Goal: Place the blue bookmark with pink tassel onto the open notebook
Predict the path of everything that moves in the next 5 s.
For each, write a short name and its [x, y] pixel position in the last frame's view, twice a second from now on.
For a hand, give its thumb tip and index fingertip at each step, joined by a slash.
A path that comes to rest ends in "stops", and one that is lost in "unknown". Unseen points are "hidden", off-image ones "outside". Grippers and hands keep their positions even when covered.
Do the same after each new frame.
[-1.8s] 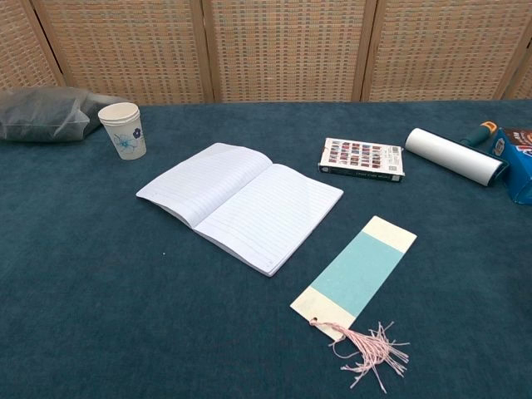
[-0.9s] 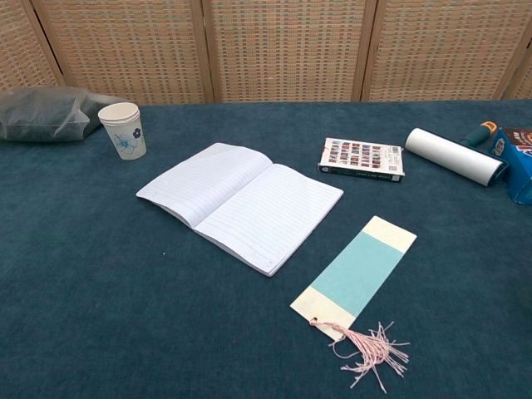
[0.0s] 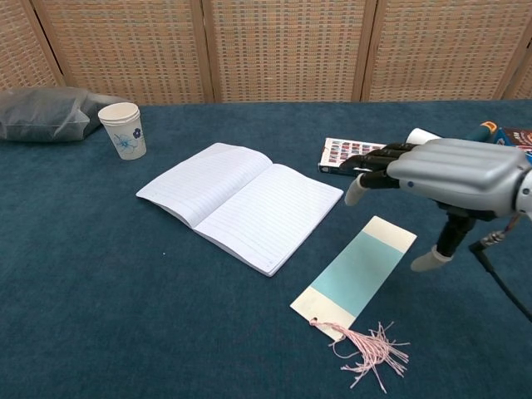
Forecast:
blue bookmark with pink tassel: [354, 275] [354, 275] [354, 275] [354, 275] [354, 275] [354, 275] [354, 275] [355, 275] [351, 267] [344, 239] [322, 221]
silver robot hand: [413, 267]/[349, 203] [397, 269]/[333, 219] [389, 289]/[328, 246] [386, 297]/[326, 255] [384, 301]/[325, 259] [383, 301]/[325, 260] [381, 302]/[324, 262] [376, 301]/[327, 267] [372, 296]/[323, 261] [363, 268]/[317, 233] [343, 249]/[298, 215]

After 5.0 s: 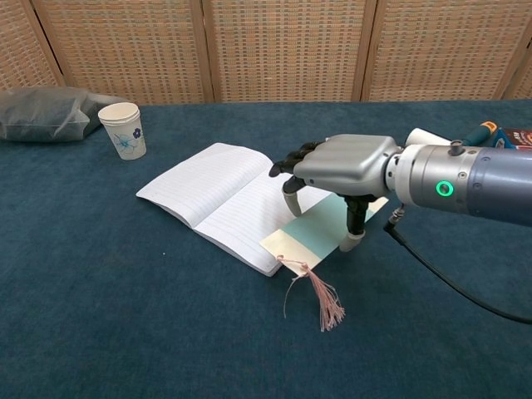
blue bookmark with pink tassel: [322, 221] [293, 207] [266, 202] [248, 199] [238, 204] [242, 209] stops
silver robot hand: [343, 249]/[298, 215] [309, 231]/[270, 200] [283, 221]/[245, 193] [265, 219]/[228, 190] [255, 220]/[219, 194] [257, 224]/[207, 186] [244, 196]/[205, 177] [246, 192]/[217, 186] [260, 201]/[227, 195] [274, 209]/[235, 202] [274, 216]/[239, 207]

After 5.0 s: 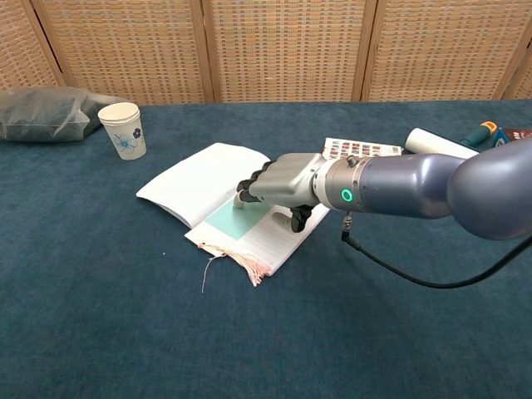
blue bookmark with pink tassel: [243, 209] [241, 208] [244, 204] [245, 202] [247, 200] [249, 199] stops
silver robot hand: [274, 216]/[239, 207] [274, 217]/[236, 205] [276, 214]/[237, 202] [278, 215]/[239, 201] [280, 215]/[240, 199] [281, 216]/[241, 199] [280, 215]/[240, 197] [300, 207]/[242, 166] [388, 215]/[325, 145] [471, 224]/[408, 131] outside

